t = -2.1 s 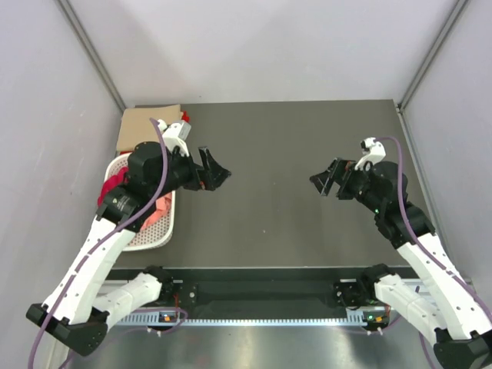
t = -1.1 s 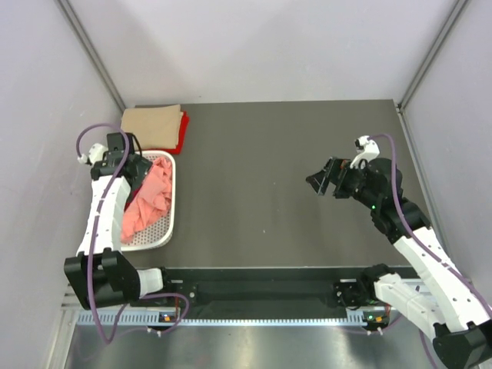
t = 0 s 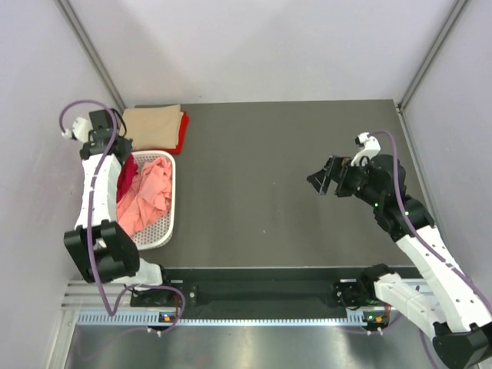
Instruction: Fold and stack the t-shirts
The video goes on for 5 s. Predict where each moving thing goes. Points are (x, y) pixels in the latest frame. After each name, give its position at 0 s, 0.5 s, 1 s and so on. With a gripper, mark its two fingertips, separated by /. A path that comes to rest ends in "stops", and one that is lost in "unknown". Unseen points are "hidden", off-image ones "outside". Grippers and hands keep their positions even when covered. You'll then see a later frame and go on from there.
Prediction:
crimson t-shirt: (123, 177) (156, 123) (207, 141) (259, 158) (284, 186) (273, 202) (270, 201) (273, 198) (289, 195) (312, 200) (316, 202)
white perforated laundry basket: (138, 201) (138, 201) (148, 199) (157, 197) (171, 196) (178, 197) (178, 197) (181, 201) (188, 210) stops
salmon pink t-shirt: (144, 200) (144, 200) (154, 202) (165, 205) (174, 206) (178, 207) (178, 207) (183, 210) (194, 216) (197, 212) (190, 214)
robot's left gripper: (124, 152)/(124, 152) (185, 51)/(185, 51) (271, 142)/(271, 142) (333, 136)/(333, 136) (356, 149)/(359, 149) (242, 159)/(253, 154) (208, 152)/(221, 147) (199, 163)/(211, 158) (184, 162)/(195, 157) (193, 155)/(207, 153) (203, 203)/(217, 204)
robot's right gripper: (309, 176)/(332, 176) (310, 174)/(334, 175) (322, 175)/(344, 178) (339, 186)/(364, 190) (365, 177)/(393, 182) (310, 187)/(333, 187) (245, 211)/(263, 193) (256, 194)/(256, 194) (288, 178)/(288, 178) (314, 171)/(314, 171) (323, 175)/(323, 175)

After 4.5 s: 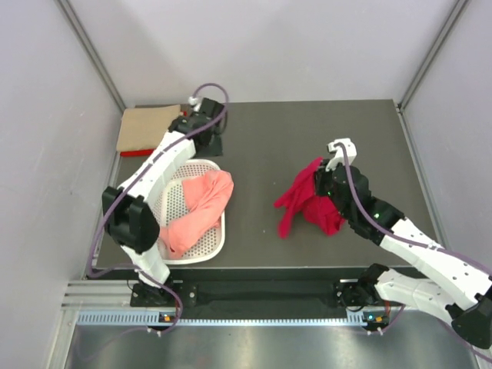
crimson t-shirt: (314, 200) (316, 202) (317, 204) (318, 204) (319, 204) (321, 206) (318, 209) (306, 217) (300, 219) (300, 219) (298, 204)
white perforated laundry basket: (188, 211) (186, 212) (184, 212) (182, 211) (163, 205) (139, 208) (134, 206) stops
salmon pink t-shirt: (197, 212) (190, 214) (184, 216) (182, 214) (165, 207) (139, 208) (135, 206) stops
robot's left gripper: (198, 156)/(213, 155) (202, 204)/(215, 205) (180, 195)/(195, 191) (212, 207)/(225, 207) (195, 204)/(197, 204) (171, 207)/(172, 207) (164, 206)/(170, 207) (172, 171)/(193, 171) (229, 200)/(245, 204) (249, 212)/(264, 216) (262, 210)/(262, 210)
robot's right gripper: (316, 171)/(316, 171) (324, 175)/(324, 175) (328, 177)/(328, 177) (327, 178)/(327, 178) (330, 178)/(330, 178) (332, 181)/(332, 181) (325, 184)/(325, 184) (297, 193)/(308, 191) (336, 184)/(346, 188) (334, 207)/(344, 212) (340, 193)/(340, 193)

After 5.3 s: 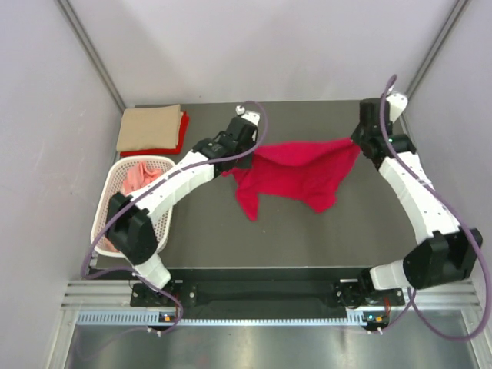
crimson t-shirt: (294, 171) (305, 189) (306, 200) stops
robot's left gripper: (247, 161)/(247, 161) (237, 205)/(239, 206) (229, 213)/(243, 217) (216, 205)/(230, 204) (218, 201)/(231, 201) (219, 204)/(232, 205) (219, 204)/(232, 204) (220, 203)/(232, 204) (220, 204)/(232, 204) (221, 202)/(234, 201) (223, 201)/(235, 201)
robot's right gripper: (364, 136)/(364, 136) (369, 196)/(373, 198) (347, 165)/(357, 171) (342, 173)/(350, 178) (342, 170)/(348, 178) (340, 175)/(345, 182) (338, 170)/(342, 177) (342, 168)/(346, 174) (344, 173)/(344, 173) (356, 177)/(356, 177) (375, 193)/(375, 193)

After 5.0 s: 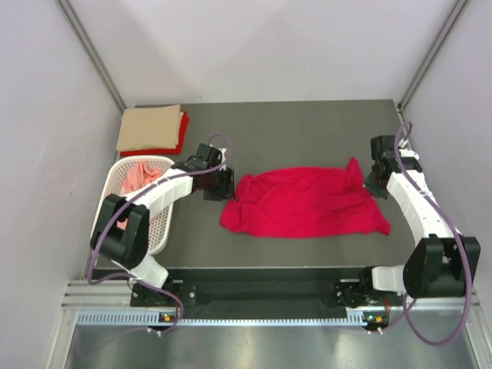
crimson t-shirt: (306, 203) (306, 203) (307, 201) (318, 178) (311, 186) (305, 194) stops
robot's left gripper: (223, 200)/(236, 199) (225, 202)/(237, 202) (232, 193)/(232, 193) (225, 177)/(225, 177) (218, 216)/(229, 215) (217, 220)/(228, 217) (220, 217)/(229, 208) (220, 231)/(229, 219) (225, 233)/(233, 222) (221, 230)/(229, 218) (218, 230)/(224, 218)
robot's right gripper: (375, 193)/(375, 193) (373, 188)/(373, 188) (373, 163)/(373, 163) (399, 147)/(399, 147) (385, 201)/(385, 201) (386, 199)/(386, 199) (382, 199)/(382, 199) stops

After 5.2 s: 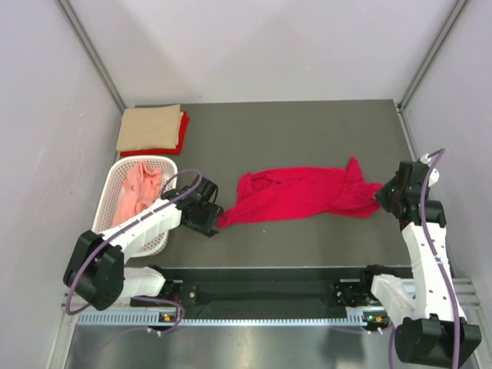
crimson t-shirt: (304, 194) (310, 191) (315, 187) (317, 166) (314, 177) (315, 149) (317, 97) (330, 180) (317, 220) (295, 193) (289, 177)
robot's left gripper: (217, 231)/(222, 219) (218, 233)/(222, 222) (221, 213)/(221, 213) (190, 132)/(190, 132) (180, 126)/(180, 126) (211, 94)/(211, 94) (169, 73)/(169, 73) (165, 123)/(165, 123) (188, 132)/(188, 132) (207, 126)/(207, 126) (204, 115)/(204, 115)
robot's right gripper: (379, 196)/(379, 196) (378, 196)/(378, 196) (380, 191)/(380, 191) (440, 115)/(440, 115) (458, 139)/(458, 139) (398, 66)/(398, 66) (468, 29)/(468, 29) outside (479, 121)/(479, 121) (369, 109)/(369, 109) (352, 98)/(352, 98)

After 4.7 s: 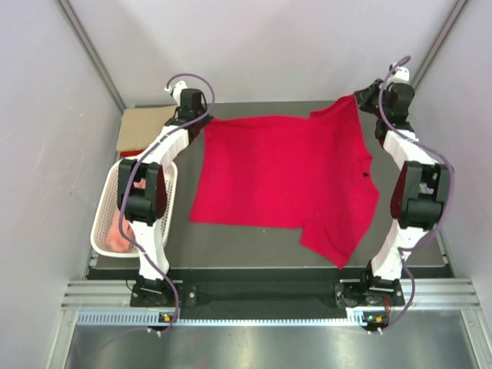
crimson t-shirt: (289, 177) (289, 178) (289, 184) (289, 189) (289, 192) stops
robot's left gripper: (206, 117)/(206, 117) (204, 117)/(204, 117) (211, 130)/(211, 130) (208, 148)/(208, 148) (207, 163)/(207, 163) (206, 169)/(206, 169) (203, 163)/(203, 163) (203, 169)/(203, 169) (204, 157)/(210, 155) (206, 158)/(213, 157) (208, 154)/(212, 154)
robot's right gripper: (357, 93)/(357, 93) (355, 102)/(355, 102) (360, 133)/(360, 133) (368, 153)/(368, 153) (367, 171)/(367, 171) (368, 178)/(368, 178) (370, 175)/(370, 175) (372, 177)/(372, 177) (365, 166)/(374, 171) (360, 150)/(370, 154) (359, 156)/(361, 157)

